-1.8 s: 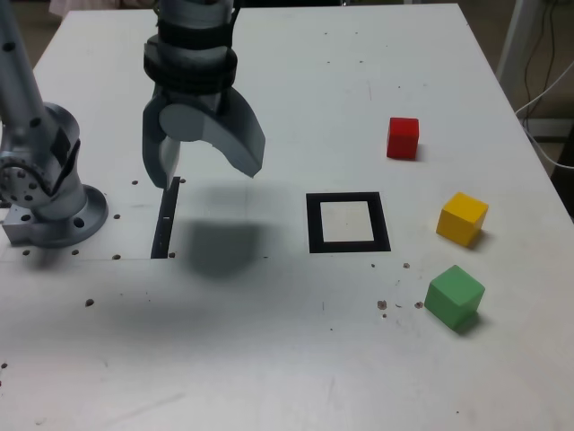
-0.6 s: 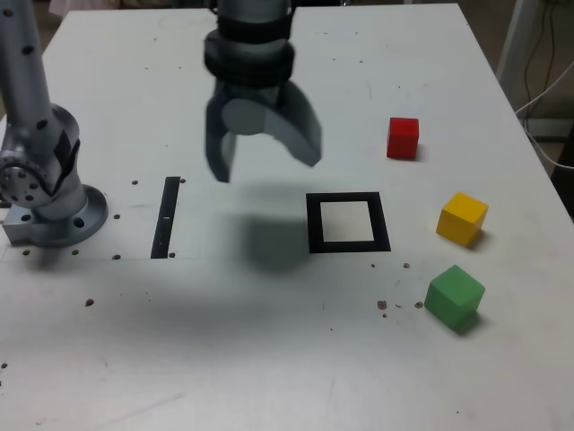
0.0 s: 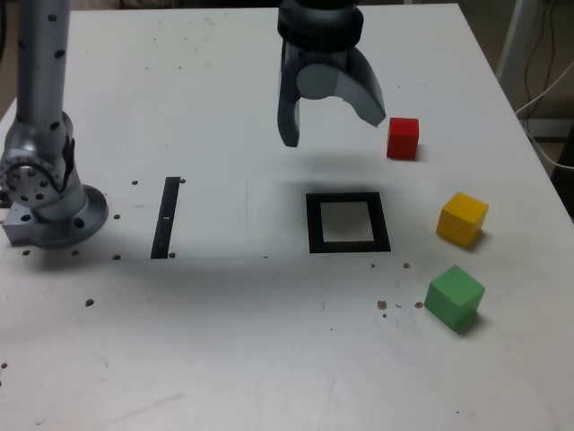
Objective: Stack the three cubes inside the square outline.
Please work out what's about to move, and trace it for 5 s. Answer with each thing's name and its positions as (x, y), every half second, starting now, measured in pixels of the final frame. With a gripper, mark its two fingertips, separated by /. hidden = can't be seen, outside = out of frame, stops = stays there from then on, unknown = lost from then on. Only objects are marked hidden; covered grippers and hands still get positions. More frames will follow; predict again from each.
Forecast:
red cube: (403, 138) (403, 138) (403, 138) (403, 138) (403, 138) (398, 138) (382, 134) (356, 139) (349, 171) (344, 195) (352, 210)
gripper: (372, 144)/(295, 136) (412, 121)/(338, 116) (437, 123)/(368, 117) (436, 153)/(381, 145) (402, 144)/(383, 140) (400, 145)/(381, 140) (393, 144)/(374, 139) (365, 145)/(343, 140) (350, 181)/(327, 177) (351, 202)/(329, 198) (393, 219)/(334, 209)

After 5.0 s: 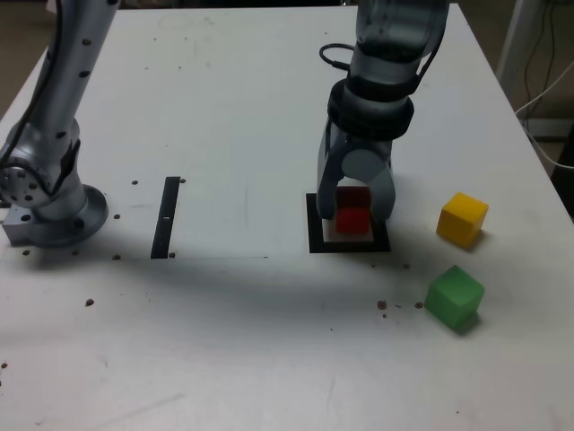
yellow cube: (462, 219) (462, 219) (462, 219) (462, 219) (462, 219) (462, 219) (462, 219) (462, 219) (461, 219) (454, 214) (433, 190)
gripper: (393, 219)/(334, 209) (403, 222)/(327, 207) (414, 176)/(334, 163) (471, 181)/(388, 162) (511, 206)/(428, 181) (523, 226)/(441, 192) (519, 236)/(443, 194) (508, 258)/(441, 218) (464, 227)/(443, 214) (464, 228)/(443, 215) (460, 219)/(438, 206)

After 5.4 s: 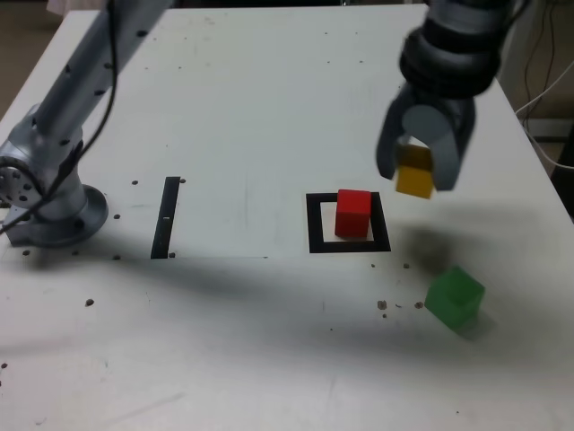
yellow cube: (416, 171) (393, 174) (371, 177) (357, 180) (356, 184) stops
gripper: (433, 185)/(409, 176) (380, 175)/(355, 169) (365, 181)/(341, 175) (365, 188)/(341, 183) (416, 200)/(336, 183) (411, 185)/(330, 169) (434, 166)/(345, 151) (474, 216)/(379, 191) (516, 280)/(420, 246) (525, 295)/(430, 255) (525, 317)/(443, 254)

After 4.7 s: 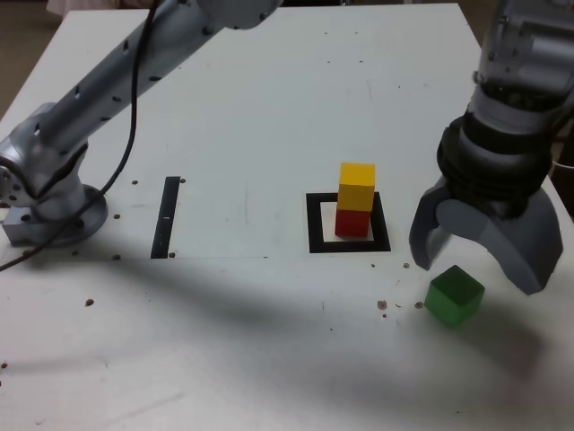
green cube: (454, 296) (454, 296) (454, 296) (453, 296) (448, 291) (442, 261) (411, 210) (368, 166) (352, 158) (357, 159) (359, 161)
gripper: (531, 306)/(439, 257) (521, 315)/(441, 252) (501, 336)/(431, 274) (468, 322)/(429, 288) (454, 308)/(432, 290) (451, 300)/(429, 282) (435, 220)/(410, 209) (366, 170)/(343, 164) (356, 166)/(333, 160) (408, 176)/(337, 159) (415, 177)/(334, 157)

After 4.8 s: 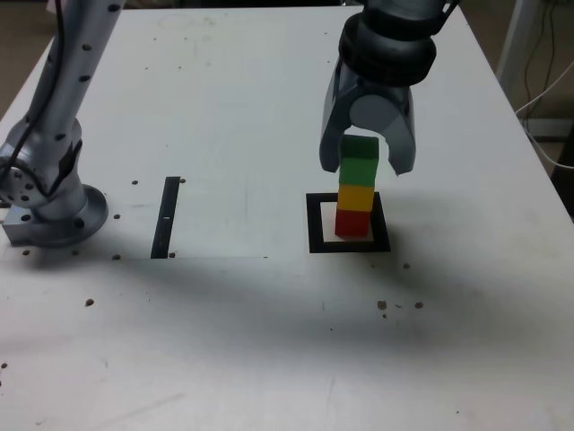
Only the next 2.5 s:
gripper: (418, 177)/(336, 157) (401, 153)/(318, 134) (338, 120)/(251, 106) (248, 149)/(164, 136) (212, 205)/(132, 192) (211, 219)/(132, 208)

